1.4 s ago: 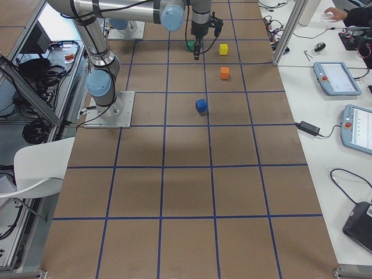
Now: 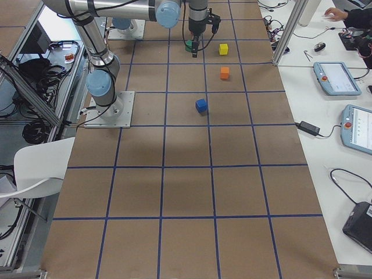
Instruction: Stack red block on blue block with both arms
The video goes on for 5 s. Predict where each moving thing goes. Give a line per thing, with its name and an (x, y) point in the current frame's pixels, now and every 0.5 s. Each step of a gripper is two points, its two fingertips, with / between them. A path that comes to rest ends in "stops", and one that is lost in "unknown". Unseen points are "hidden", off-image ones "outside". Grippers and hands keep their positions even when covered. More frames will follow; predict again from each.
robot's left gripper: outside/(196, 0) (199, 10)/(197, 16) (199, 21)/(195, 27) (197, 26)/(194, 32) (198, 26)/(197, 30) (207, 28)/(207, 33) (207, 46)/(208, 51) (202, 57)/(203, 62) (203, 60)/(204, 65) (207, 51)/(208, 58) (210, 21)/(209, 28)

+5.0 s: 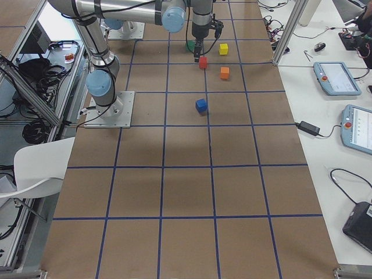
red block: (203, 63) (203, 63) (203, 63) (203, 63) (203, 63) (203, 63) (203, 63) (202, 61) (202, 59) (202, 65) (203, 76)
robot's left gripper: (209, 19)/(209, 26) outside outside stops
robot's right gripper: (199, 51)/(197, 62) (204, 52)/(203, 63) (205, 50)/(204, 60) (204, 50)/(204, 60) (203, 52)/(203, 62) (203, 54)/(202, 63) (202, 57)/(201, 66) (202, 58)/(201, 64) (202, 53)/(201, 59) (198, 61)/(198, 67) (200, 70)/(200, 77)

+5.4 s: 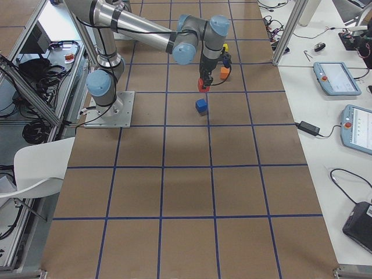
red block: (203, 85) (203, 90) (202, 94) (202, 97) (203, 98) stops
robot's right gripper: (201, 81)/(203, 88) (199, 91)/(201, 98) (199, 91)/(201, 99) (200, 93)/(202, 100) (201, 93)/(204, 101) (202, 95)/(205, 102) (202, 95)/(204, 103) (201, 95)/(203, 103) (200, 96)/(202, 103) (199, 94)/(202, 105) (203, 90)/(207, 102)

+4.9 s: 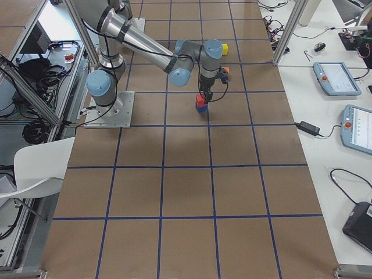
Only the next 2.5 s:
robot's right gripper: (202, 91)/(206, 104) (203, 77)/(205, 90) (195, 58)/(194, 71) (193, 49)/(191, 60) stops

